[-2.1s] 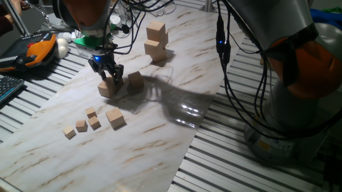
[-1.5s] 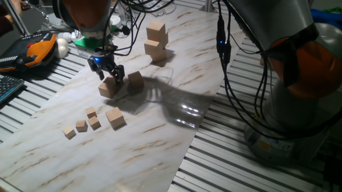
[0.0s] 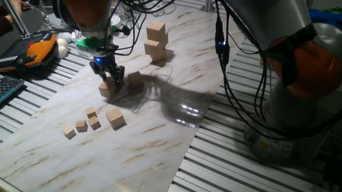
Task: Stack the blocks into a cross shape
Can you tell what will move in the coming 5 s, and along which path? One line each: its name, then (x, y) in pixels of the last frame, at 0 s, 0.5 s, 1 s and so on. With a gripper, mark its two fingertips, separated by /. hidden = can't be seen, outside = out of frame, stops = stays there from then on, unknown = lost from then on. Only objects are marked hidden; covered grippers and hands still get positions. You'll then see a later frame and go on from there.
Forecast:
long wooden block: (111, 86) (109, 85) (110, 77) (117, 68) (123, 66) (127, 67) (131, 68) (132, 70) (133, 71) stops
gripper: (106, 81)/(116, 84) (104, 79)/(114, 82) (104, 72)/(115, 74) (112, 63)/(123, 65) (118, 60)/(130, 62) (122, 61)/(133, 63) (126, 63)/(137, 65) (126, 65)/(137, 68) stops

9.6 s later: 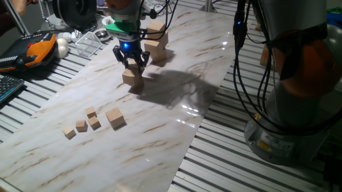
gripper: (128, 69)/(139, 71) (128, 69)/(139, 71) (128, 69)/(139, 72) (128, 69)/(139, 72) (128, 69)/(139, 72) (128, 69)/(139, 72) (126, 69)/(141, 72) (126, 69)/(142, 72) (124, 66)/(143, 70) (124, 65)/(144, 69) (120, 63)/(141, 66)

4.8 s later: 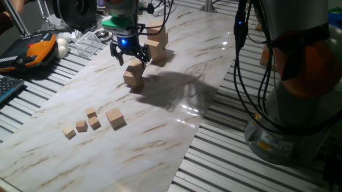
gripper: (122, 63)/(143, 67) (116, 65)/(133, 67) (114, 76)/(127, 77) (117, 86)/(123, 86) (120, 95)/(120, 95) (120, 98)/(120, 98) (120, 101)/(120, 101) (119, 108)/(119, 108) (118, 110)/(118, 110) stops

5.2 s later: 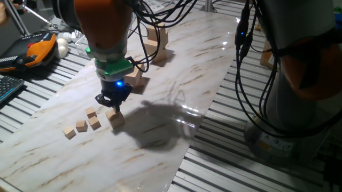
large wooden cube: (115, 118) (115, 118) (115, 118) (115, 118) (115, 118) (115, 118) (116, 117) (116, 112) (117, 105) (118, 95) (119, 90)
gripper: (116, 108)/(116, 108) (116, 108)/(116, 108) (111, 110)/(119, 106) (105, 114)/(123, 105) (102, 118)/(124, 108) (103, 120)/(124, 110) (107, 120)/(121, 113) (109, 116)/(120, 110) (109, 105)/(121, 99) (110, 96)/(121, 90) (112, 92)/(122, 85)

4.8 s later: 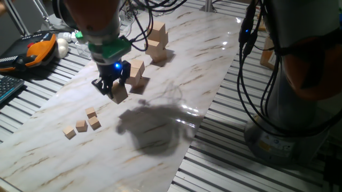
large wooden cube: (118, 93) (120, 86) (122, 83) (123, 80) (123, 80) (124, 77) (127, 70) (129, 65) (130, 63) stops
gripper: (111, 95)/(121, 88) (113, 88)/(123, 81) (116, 83)/(125, 76) (117, 82)/(126, 76) (117, 82)/(126, 75) (118, 81)/(125, 73) (122, 70)/(129, 62) (126, 66)/(132, 59) (127, 64)/(132, 57) stops

